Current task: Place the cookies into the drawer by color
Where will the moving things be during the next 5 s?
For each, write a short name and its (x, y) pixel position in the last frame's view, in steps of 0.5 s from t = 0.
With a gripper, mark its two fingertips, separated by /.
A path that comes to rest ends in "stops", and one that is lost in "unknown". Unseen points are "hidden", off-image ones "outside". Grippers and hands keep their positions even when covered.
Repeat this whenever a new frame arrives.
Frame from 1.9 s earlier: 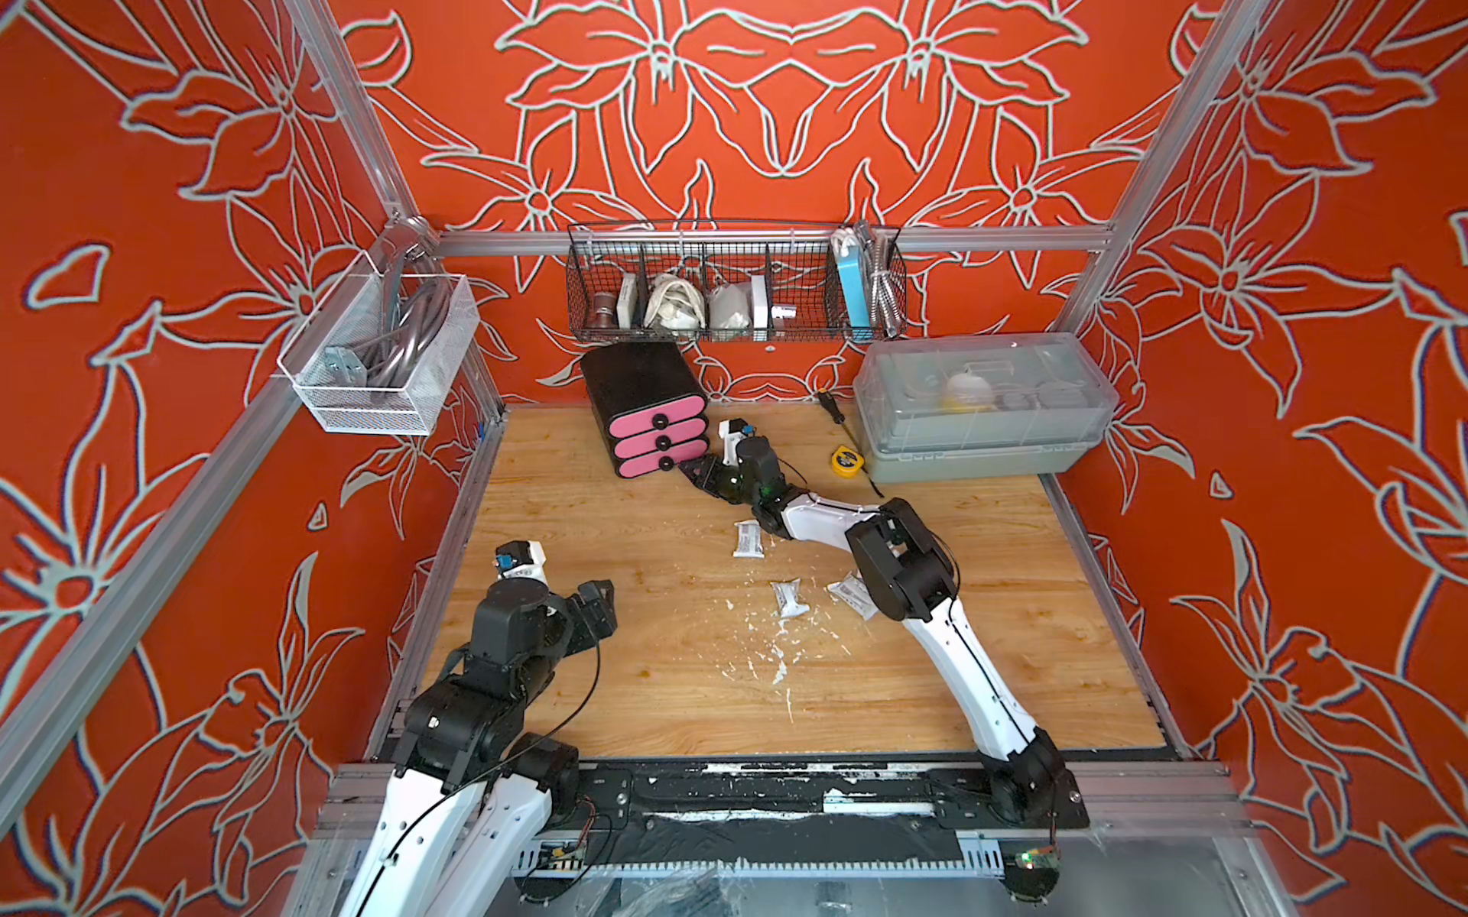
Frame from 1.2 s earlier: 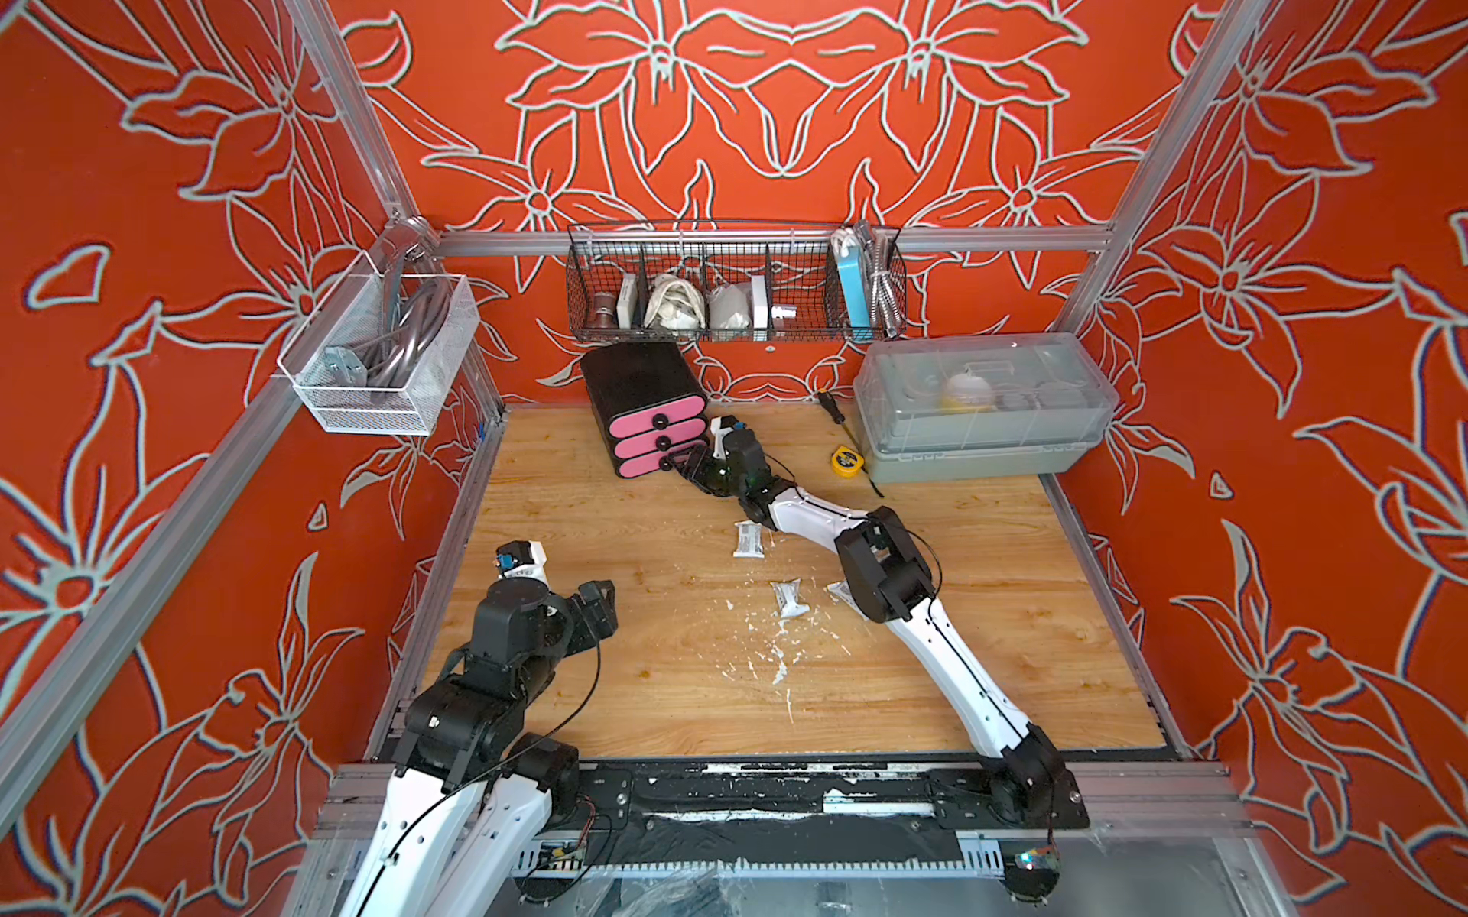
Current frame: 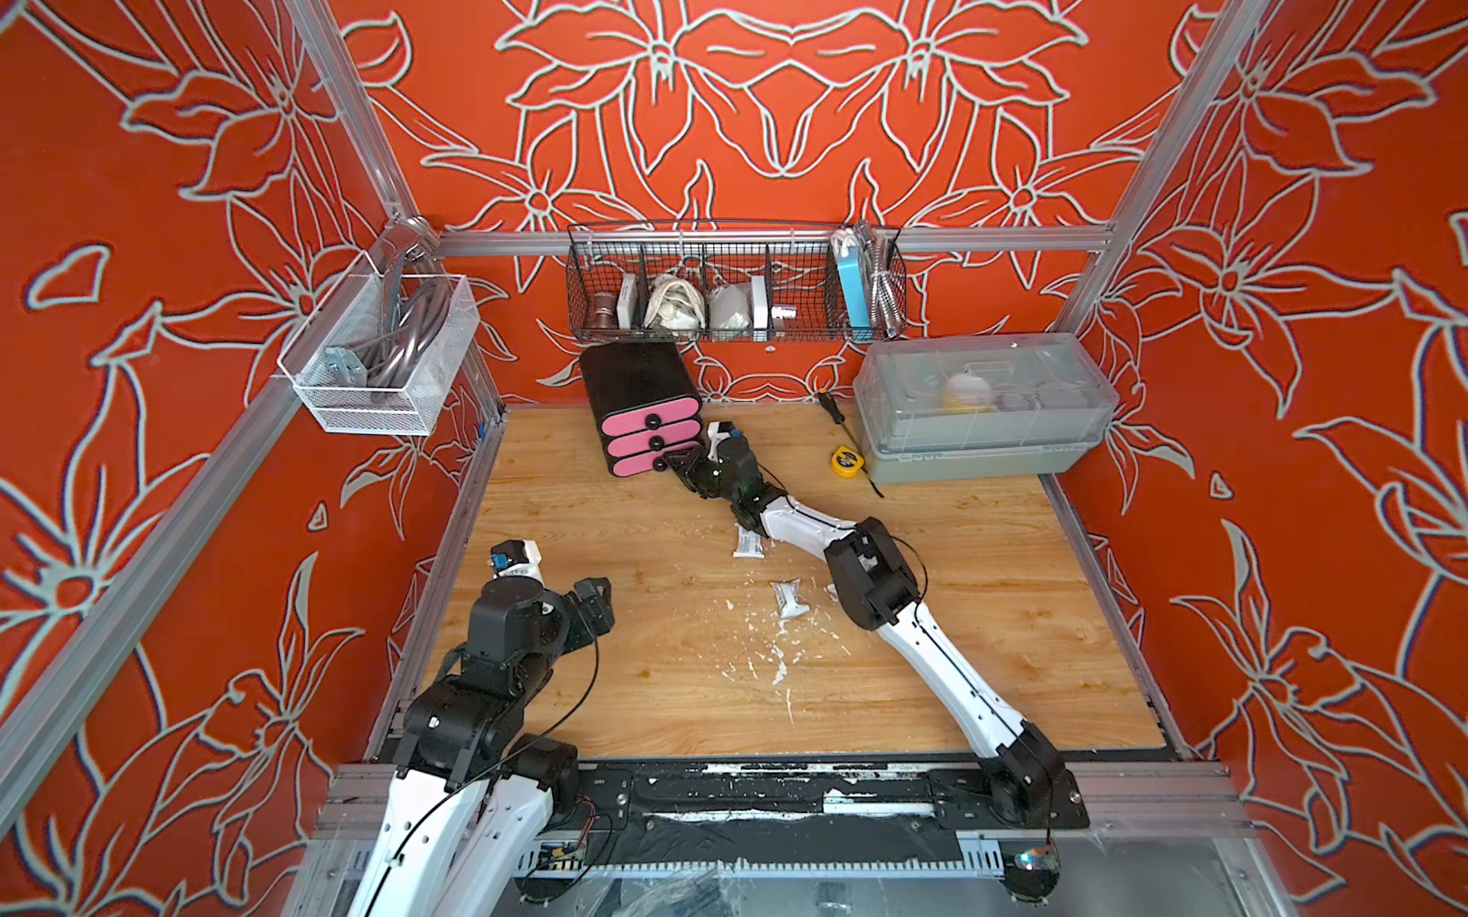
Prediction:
pink drawer with black knob: (647, 445) (647, 445) (647, 445) (650, 450) (667, 478) stops
robot's left gripper: (555, 604)/(607, 582) (556, 603)/(607, 581) (557, 602)/(608, 580) (553, 602)/(603, 578) (550, 601)/(601, 576) (550, 601)/(601, 576) (550, 601)/(600, 576) (550, 600)/(601, 576) (591, 594)/(636, 580) (611, 591)/(653, 582) (608, 590)/(651, 581)
robot's right gripper: (663, 455)/(667, 461) (655, 461)/(665, 476) (655, 454)/(663, 467) (659, 460)/(664, 470) (681, 502)/(689, 511) (678, 515)/(687, 523) (688, 523)/(705, 537) (746, 507)/(777, 508) (757, 559)/(792, 546) (748, 553)/(775, 543) (765, 550)/(779, 544)

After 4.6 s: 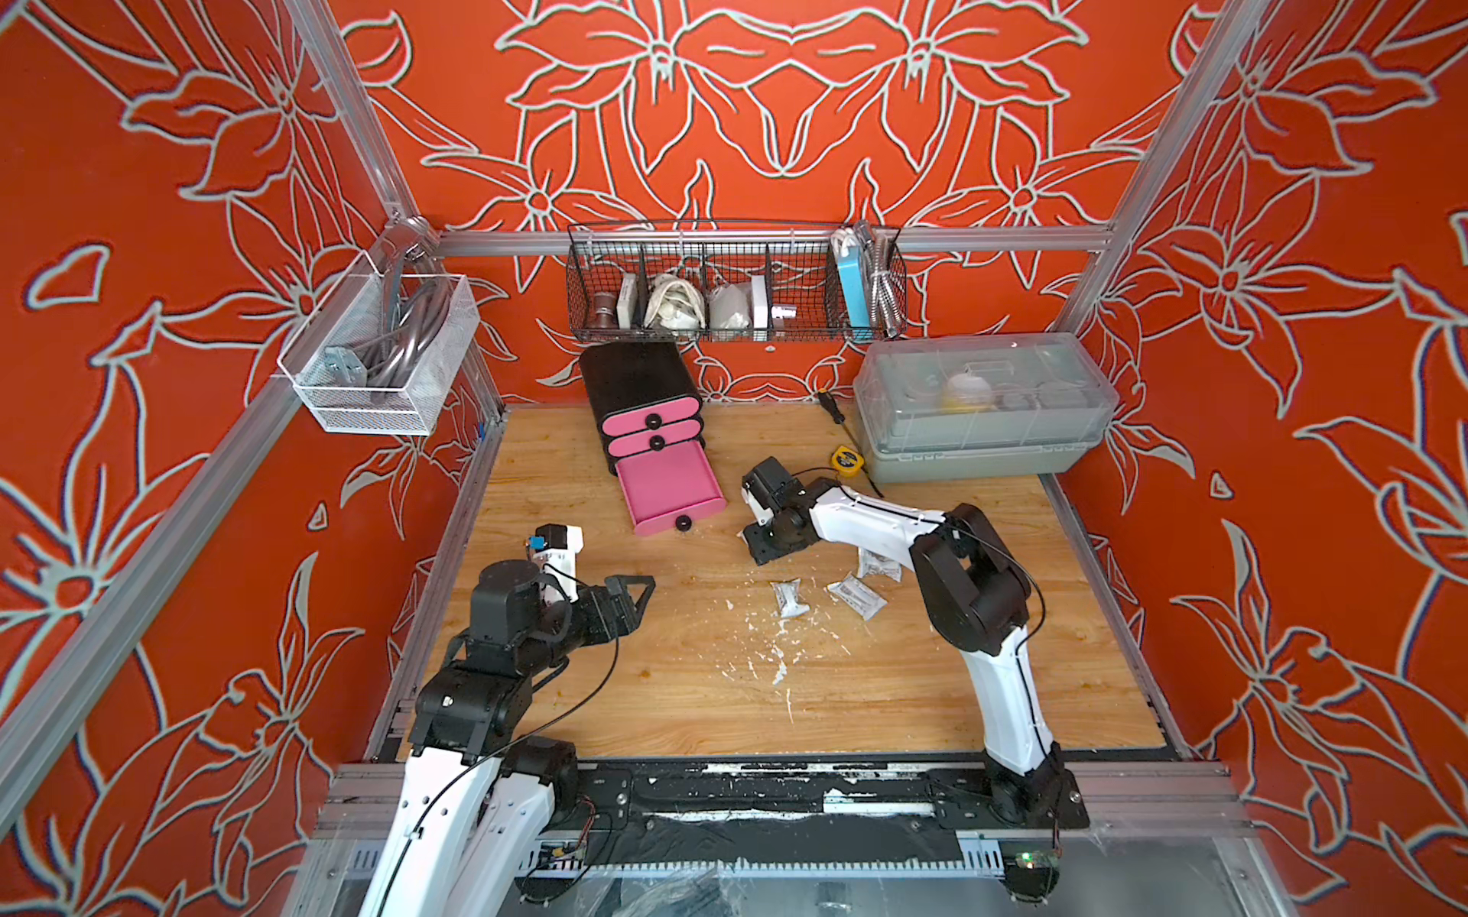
white wrapped cookie: (757, 543) (759, 536) (672, 475) (654, 485) (647, 497) stops
white wrapped cookie: (789, 598) (789, 598) (789, 598) (789, 598) (789, 598) (789, 598) (789, 598) (789, 598) hidden hidden (784, 536)
robot's left gripper: (611, 591)/(653, 582) (608, 590)/(650, 581) (592, 588)/(637, 577) (589, 590)/(635, 577) (588, 590)/(634, 577) (613, 590)/(652, 572) (712, 596)/(760, 588) (764, 587)/(813, 585) (780, 598)/(811, 597) (773, 596)/(790, 596) (738, 515)/(756, 513)
robot's right gripper: (751, 553)/(774, 543) (764, 546)/(779, 540) (675, 492)/(689, 488) (653, 498)/(665, 496) (630, 500)/(653, 498) (735, 465)/(760, 461) (869, 583)/(901, 578) (897, 633)/(929, 634) (887, 649)/(918, 648) (891, 636)/(924, 637) (890, 637)/(921, 638)

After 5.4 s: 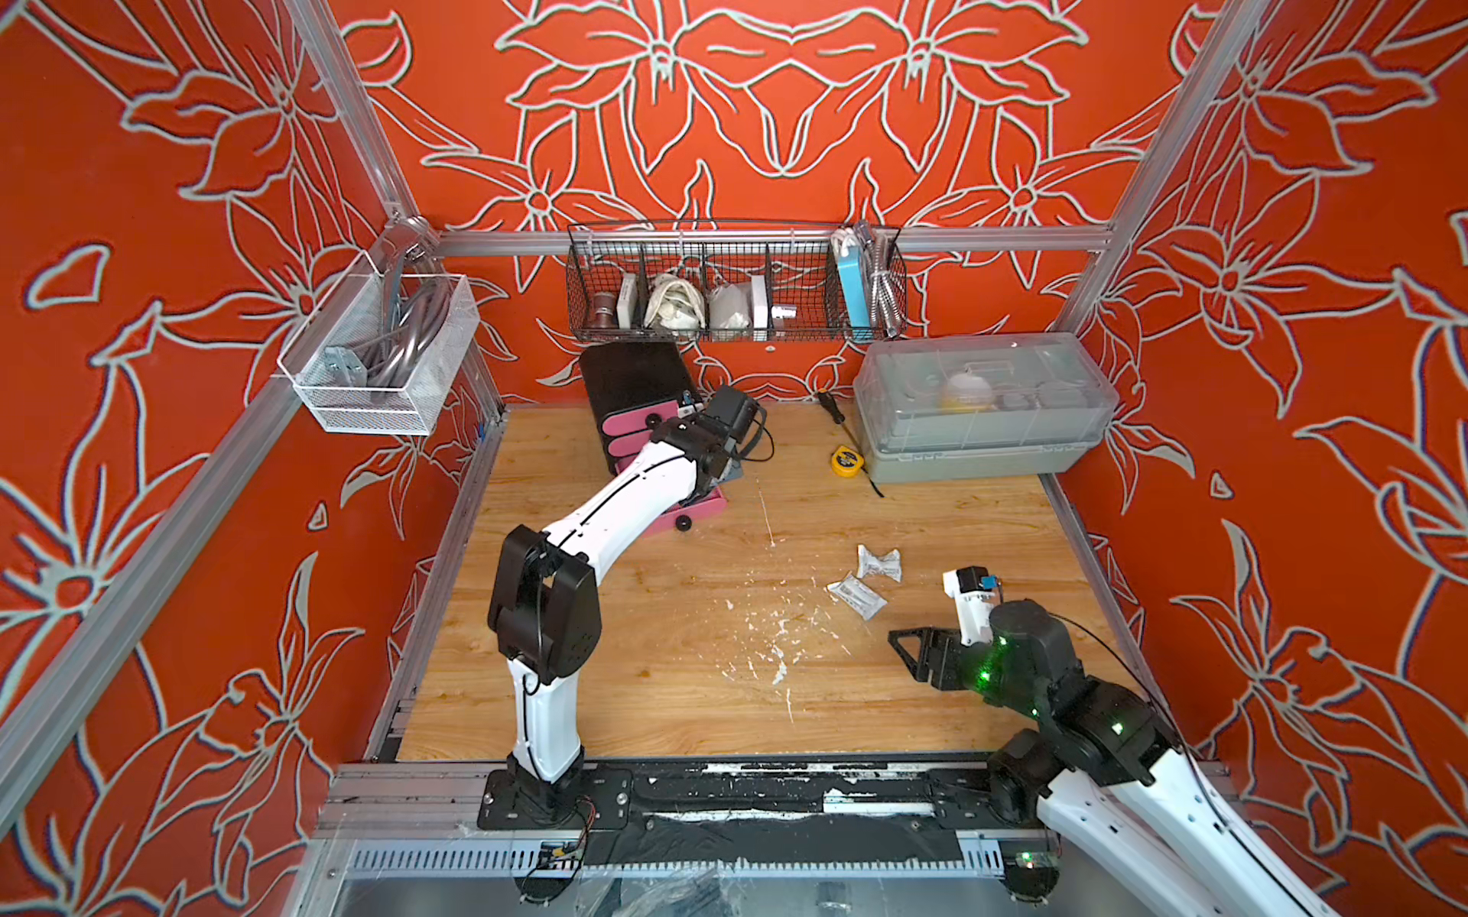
robot's left gripper: (695, 466)/(710, 462) (669, 478)/(683, 473) (668, 495)/(684, 488) (657, 502)/(679, 493) (673, 481)/(696, 471) (803, 566)/(831, 558) (835, 590)/(870, 576) (839, 601)/(885, 589) (835, 604)/(865, 600) (811, 602)/(833, 599) (756, 532)/(779, 527)
robot's right gripper: (889, 637)/(921, 638) (891, 640)/(923, 641) (892, 643)/(925, 644) (893, 643)/(926, 644) (895, 643)/(928, 644) (920, 637)/(957, 648) (935, 638)/(974, 651) stops

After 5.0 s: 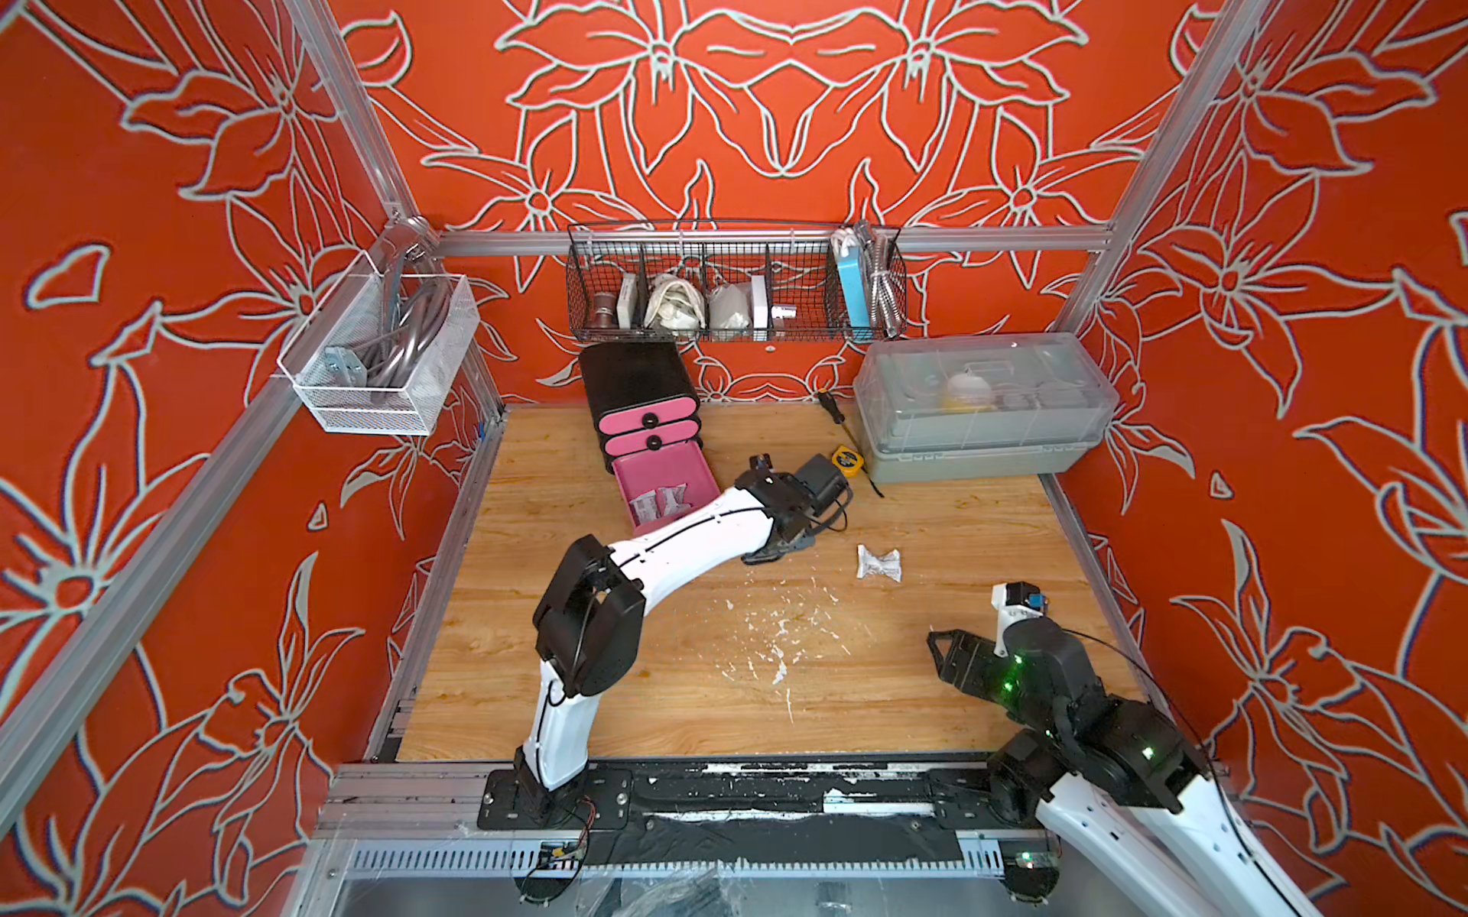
white wrapped cookie: (878, 562) (878, 562) (878, 562) (878, 562) (878, 562) (878, 562) (878, 562) (878, 566) (876, 568) (825, 517) (720, 489)
robot's left gripper: (761, 537)/(784, 532) (706, 481)/(726, 474) (689, 476)/(708, 470) (686, 489)/(711, 481) (689, 479)/(716, 470) (819, 511)/(848, 507) (866, 547)/(899, 552) (861, 561)/(884, 566) (866, 562)/(877, 564) (815, 510)/(823, 511) (702, 466)/(709, 464)
robot's right gripper: (930, 637)/(970, 650) (922, 629)/(963, 643) (920, 626)/(961, 639) (922, 628)/(963, 641) (923, 630)/(964, 643) (923, 630)/(964, 643) (923, 630)/(964, 644) (923, 630)/(964, 644) (924, 630)/(964, 643) (922, 628)/(963, 642) (898, 610)/(938, 623)

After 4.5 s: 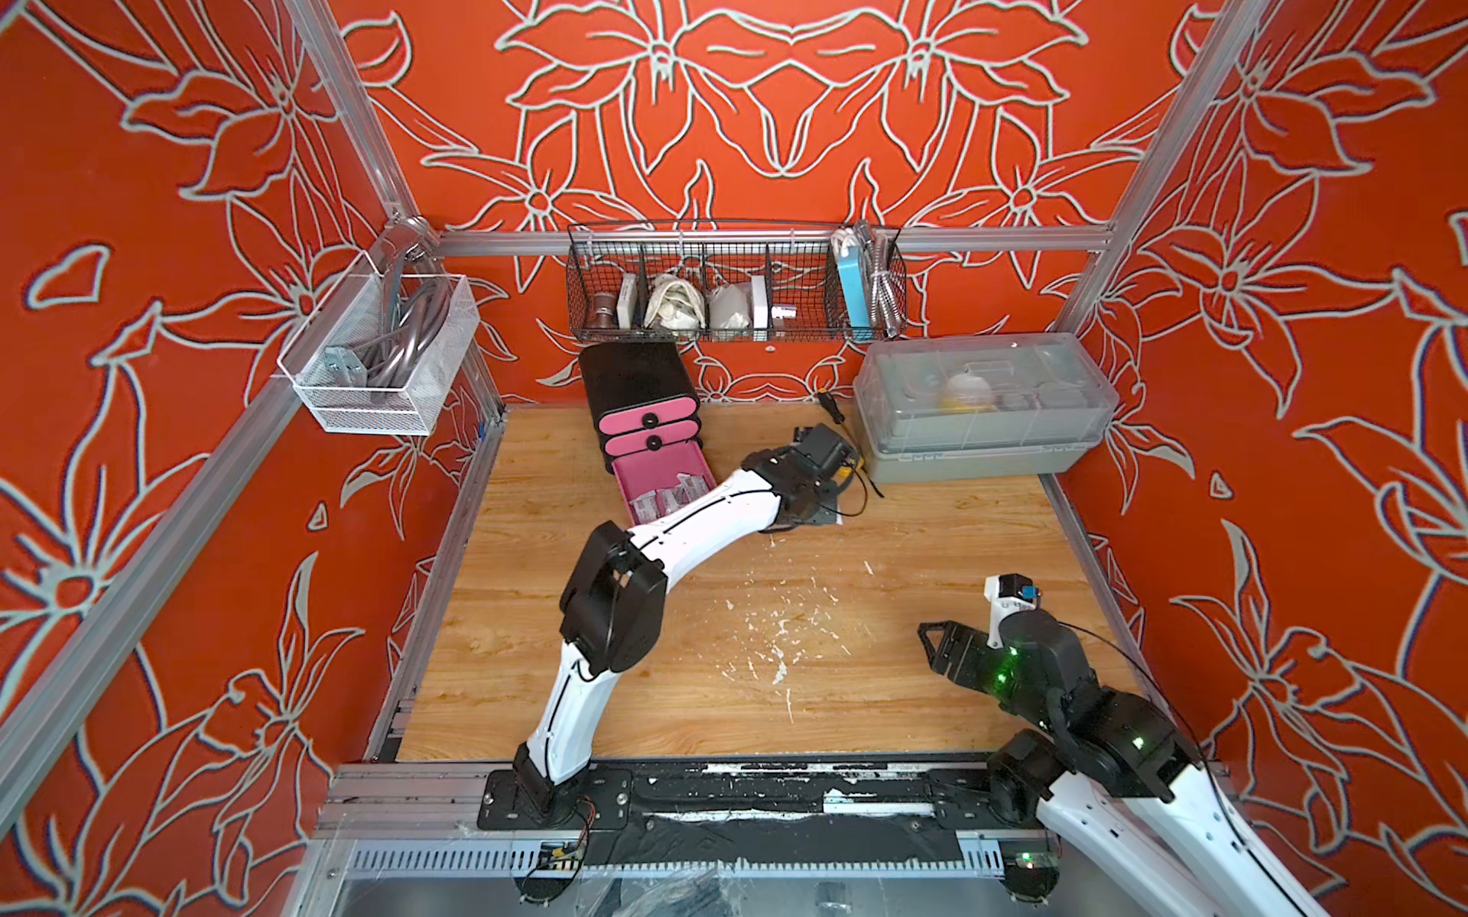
white wrapped cookie: (821, 514) (712, 487) (686, 479) hidden hidden hidden (647, 477) stops
robot's left gripper: (807, 504)/(815, 504) (697, 465)/(705, 464) (673, 461)/(679, 460) (646, 468)/(657, 466) (642, 475)/(659, 470) (623, 506)/(641, 499) (570, 598)/(599, 589) (555, 602)/(600, 588) (579, 596)/(628, 590) stops
robot's right gripper: (921, 628)/(962, 642) (897, 609)/(937, 622) (894, 607)/(934, 619) (893, 607)/(934, 619) (893, 607)/(933, 619) (829, 582)/(863, 588) (742, 538)/(773, 544) (688, 532)/(717, 539) (671, 522)/(689, 531) stops

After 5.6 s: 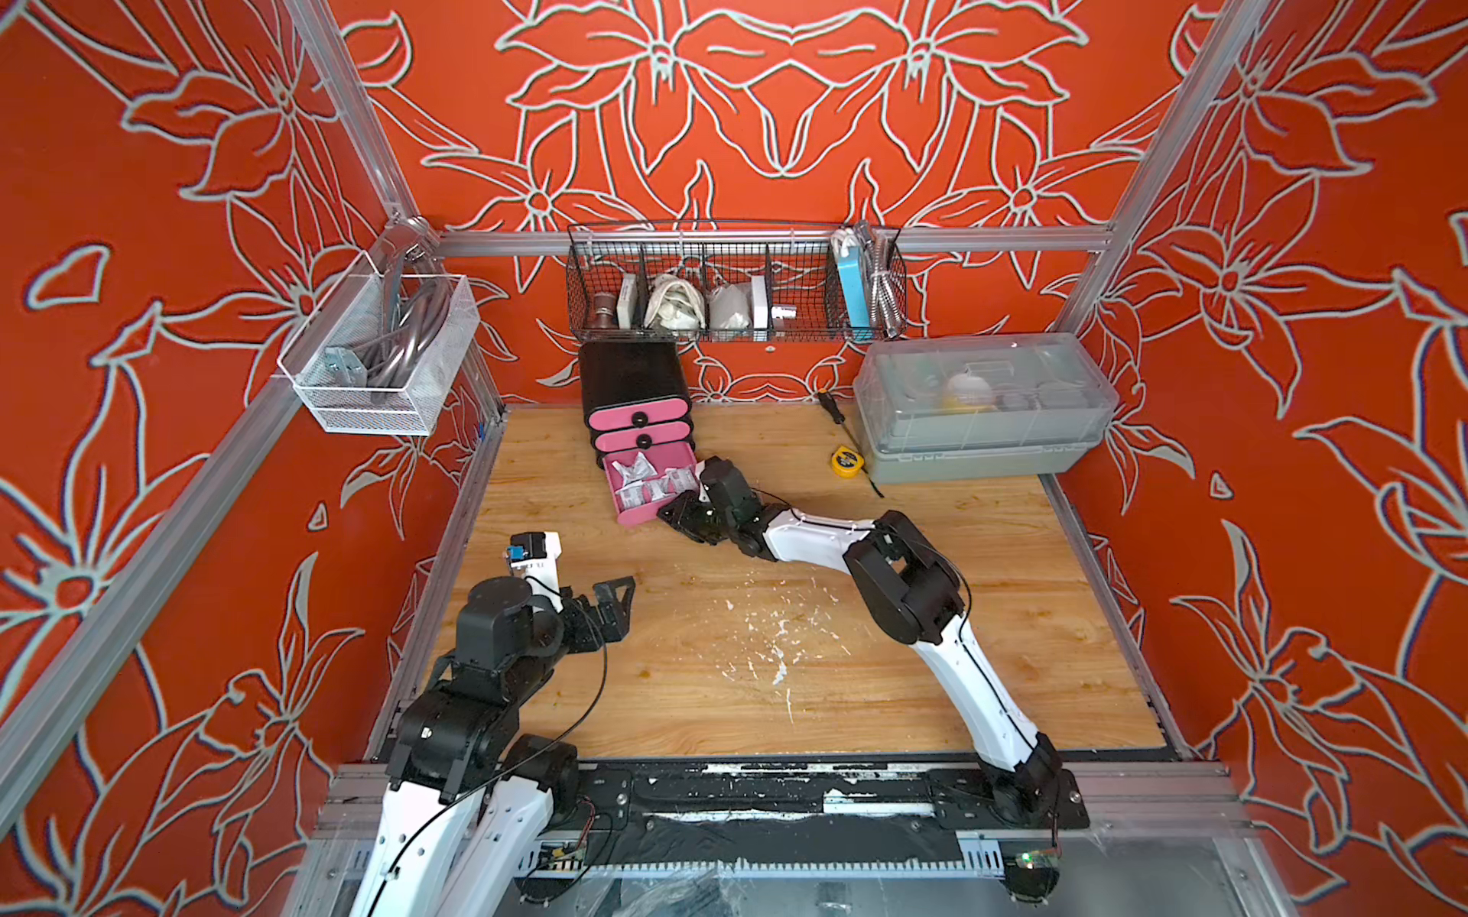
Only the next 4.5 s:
pink drawer with black knob: (651, 481) (649, 469) (640, 452) (636, 443) stops
white wrapped cookie: (631, 495) (627, 482) (619, 461) hidden hidden hidden hidden hidden hidden hidden
white wrapped cookie: (656, 491) (652, 478) (642, 458) hidden hidden hidden hidden hidden hidden hidden
white wrapped cookie: (679, 479) (672, 467) (661, 454) hidden hidden hidden hidden hidden hidden hidden
robot's left gripper: (574, 590)/(633, 582) (569, 589)/(627, 578) (568, 590)/(625, 577) (569, 589)/(625, 576) (569, 589)/(625, 576) (568, 589)/(625, 575) (564, 588)/(621, 573) (560, 588)/(614, 570) (554, 589)/(609, 569) (566, 564)/(616, 538)
robot's right gripper: (659, 509)/(670, 516) (651, 497)/(663, 503) (638, 470)/(650, 475) (631, 454)/(653, 459) (658, 442)/(660, 444) (654, 460)/(655, 461) (663, 448)/(663, 449) (667, 461)/(668, 462) (731, 455)/(746, 457) (892, 523)/(957, 520)

